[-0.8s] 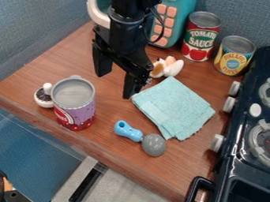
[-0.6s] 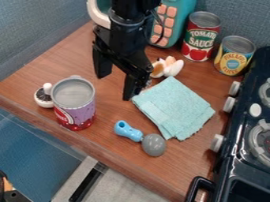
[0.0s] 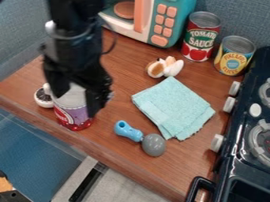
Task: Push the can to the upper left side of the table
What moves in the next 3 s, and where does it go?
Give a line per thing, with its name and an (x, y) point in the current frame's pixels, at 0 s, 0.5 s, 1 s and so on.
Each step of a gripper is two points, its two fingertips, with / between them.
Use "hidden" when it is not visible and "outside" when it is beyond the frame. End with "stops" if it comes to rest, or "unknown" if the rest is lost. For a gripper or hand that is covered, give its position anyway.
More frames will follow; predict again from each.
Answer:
purple and red can: (74, 103) (75, 103) (78, 100) (81, 88) (91, 70) (85, 57) (79, 44)
black robot gripper: (59, 96)/(92, 116) (45, 125)/(77, 139) (49, 117)/(81, 127) (54, 102)/(85, 109) (67, 81)/(97, 88) (60, 68)/(89, 72) (54, 54)/(82, 57)

